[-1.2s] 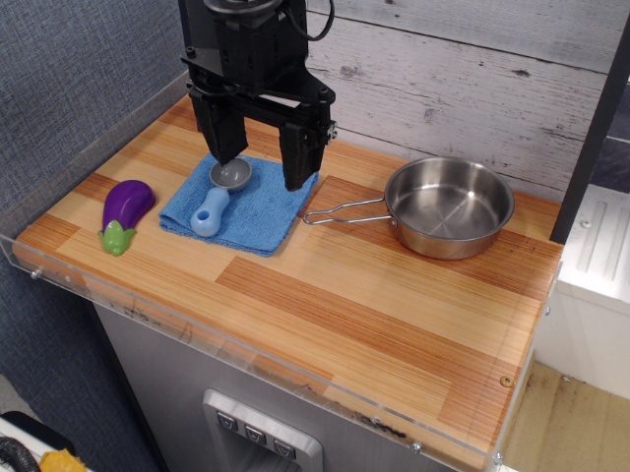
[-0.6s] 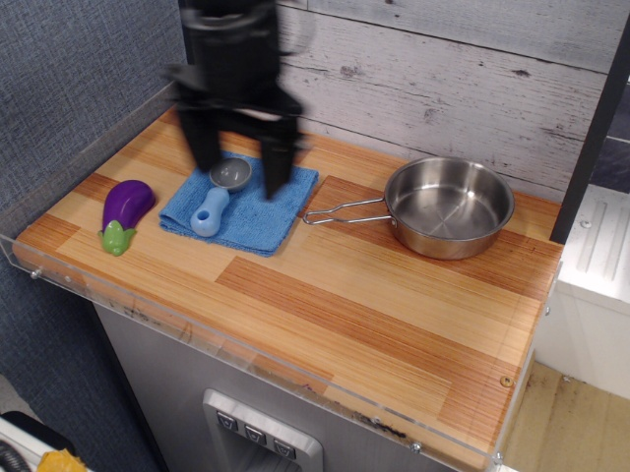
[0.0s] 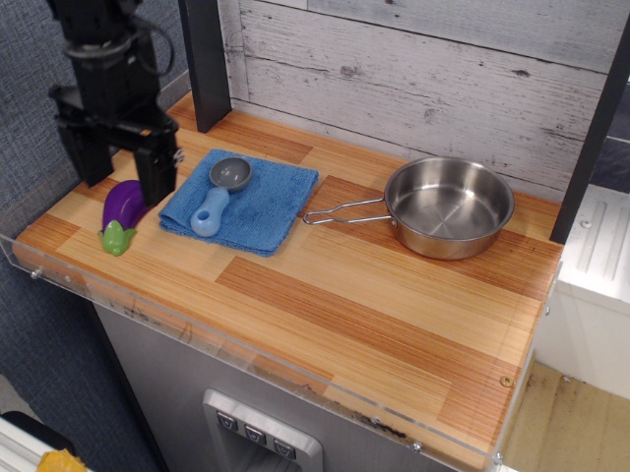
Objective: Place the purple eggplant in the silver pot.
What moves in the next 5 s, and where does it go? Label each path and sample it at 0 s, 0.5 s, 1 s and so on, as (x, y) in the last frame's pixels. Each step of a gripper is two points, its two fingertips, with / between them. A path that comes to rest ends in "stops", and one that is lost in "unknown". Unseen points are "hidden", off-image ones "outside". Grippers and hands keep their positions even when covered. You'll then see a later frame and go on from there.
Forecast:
purple toy eggplant: (126, 214) (126, 214) (126, 214) (123, 214) (127, 213) (125, 209) (91, 176) (194, 135) (357, 123) (437, 147) (413, 185)
black robot gripper: (96, 183)/(156, 204) (78, 196)/(136, 215) (72, 210)/(129, 229) (79, 220)/(133, 239) (92, 224)/(135, 238) (93, 221)/(128, 233) (50, 188)/(92, 201) (153, 149)/(197, 161) (319, 138)/(362, 149) (399, 164)/(443, 177) (376, 192)/(424, 207)

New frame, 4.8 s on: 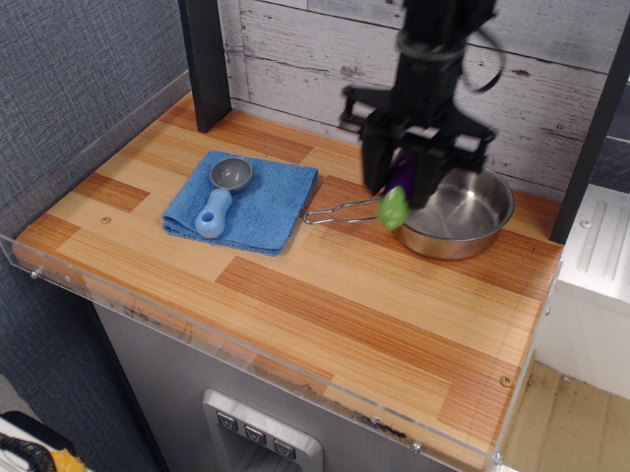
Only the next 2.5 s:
purple toy eggplant: (407, 179) (424, 195) (441, 210) stops
black robot gripper: (375, 193)/(417, 206) (377, 191)/(434, 207) (379, 189)/(450, 207) (329, 141)/(407, 163) (241, 147)/(319, 170) (226, 168)/(295, 195)

